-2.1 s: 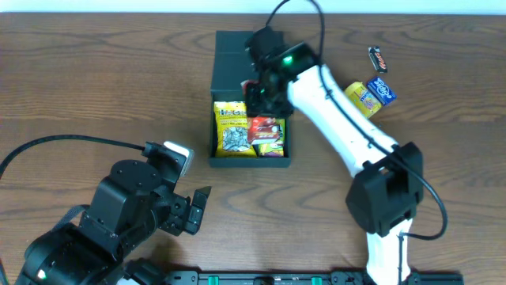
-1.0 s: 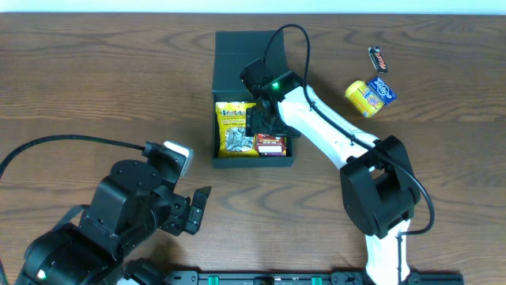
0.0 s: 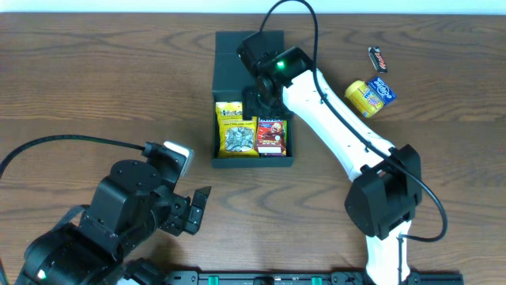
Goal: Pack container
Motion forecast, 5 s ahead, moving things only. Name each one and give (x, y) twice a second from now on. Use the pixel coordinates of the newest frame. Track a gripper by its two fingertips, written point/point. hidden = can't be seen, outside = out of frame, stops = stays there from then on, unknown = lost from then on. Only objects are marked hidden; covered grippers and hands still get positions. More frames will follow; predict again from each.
right gripper: (247, 116)/(286, 116) (228, 119)/(265, 116) (223, 131)/(257, 130) (227, 139)/(259, 135) (225, 130)/(258, 127) (226, 129)/(259, 127) (258, 95)/(275, 83) (300, 65)/(301, 46) (361, 80)/(365, 59) (363, 113)/(374, 86) (355, 121)/(369, 87)

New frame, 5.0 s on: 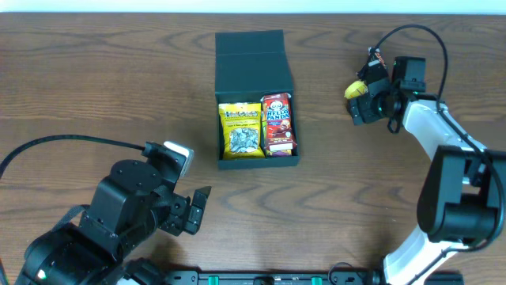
yellow Mentos bottle: (363, 99) (360, 100) (358, 100) (337, 88) (281, 72) (248, 102) (242, 109) stops
right gripper: (355, 121)/(369, 87) (358, 117)/(367, 90) (356, 114)/(366, 92) (338, 103)/(347, 84) (288, 91)/(295, 68) (259, 119)/(259, 93) (253, 124)/(252, 96) (252, 124)/(254, 94) (252, 116)/(255, 86) (263, 120)/(262, 89) (292, 131)/(290, 99)

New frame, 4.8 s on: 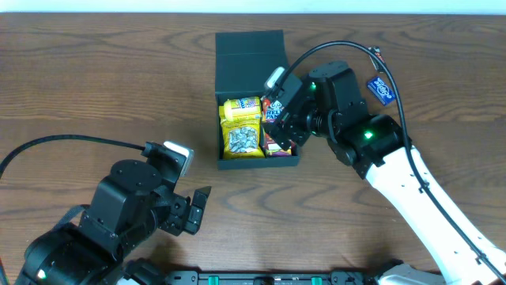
blue Eclipse gum pack: (381, 90) hidden hidden (381, 90) (379, 91) (373, 88) (356, 74) (340, 60) (307, 73) (263, 104) (246, 122)
right gripper: (273, 138)/(269, 105) (321, 121)/(321, 90) (368, 104)/(373, 76) (367, 109)/(376, 80) (367, 110)/(377, 84) (367, 104)/(375, 84) (354, 91)/(361, 70) (340, 78)/(346, 57) (310, 89)/(314, 68) (269, 115)/(270, 96) (252, 130)/(252, 112)

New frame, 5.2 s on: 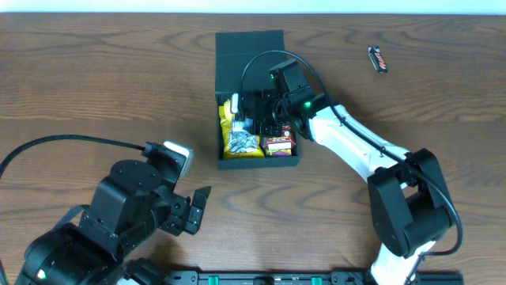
small black Mars bar: (378, 59) (378, 59) hidden hidden (378, 59) (378, 59) (378, 59) (375, 60) (372, 59) (366, 57) (306, 80)
right gripper: (251, 133)/(251, 116) (253, 126)/(252, 102) (302, 78)/(299, 59) (341, 62)/(340, 45) (366, 61)/(368, 44) (361, 55)/(379, 52) (361, 61)/(381, 58) (365, 61)/(380, 58) (366, 60)/(376, 58) (361, 58)/(371, 55) (302, 78)/(311, 81)

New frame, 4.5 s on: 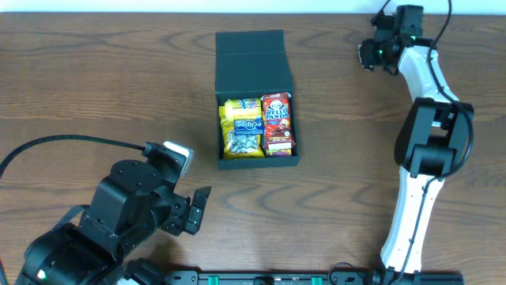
small black Mars bar: (366, 57) (306, 80) (247, 104) (240, 127) (231, 139) stops
left gripper: (209, 188)/(198, 191) (209, 188)/(198, 191) (209, 188)/(198, 191) (209, 188)/(198, 191) (209, 187)/(198, 190) (211, 180)/(199, 185) (217, 145)/(207, 152) (212, 73)/(204, 77) (185, 62)/(183, 68) (195, 68)/(192, 72) (205, 73)/(202, 77)
right gripper: (361, 58)/(371, 55) (302, 78)/(311, 81) (244, 98)/(252, 107) (237, 123)/(246, 131) (236, 126)/(244, 137) (248, 111)/(256, 120) (309, 63)/(314, 71) (316, 42)/(320, 48) (311, 52)/(315, 58) (302, 62)/(305, 66) (293, 71)/(295, 74)

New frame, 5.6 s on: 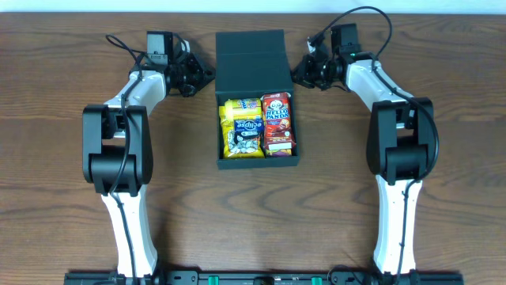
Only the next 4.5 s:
dark green box with hinged lid: (255, 100) (253, 96) (251, 84) (252, 88) (253, 94) (259, 134) (258, 127) stops
left gripper: (214, 74)/(212, 78) (212, 70)/(210, 74) (207, 54)/(206, 59) (205, 51)/(204, 58) (207, 63)/(206, 70) (220, 77)/(218, 80) (210, 81)/(207, 84) (190, 95)/(187, 101) (179, 143)/(174, 149) (178, 213)/(172, 219)
right gripper: (291, 74)/(293, 78) (287, 57)/(289, 68) (290, 48)/(291, 66) (294, 49)/(293, 69) (296, 51)/(295, 72) (274, 62)/(275, 65) (280, 49)/(281, 51) (310, 34)/(312, 37) (331, 41)/(334, 47) (319, 122)/(325, 131)

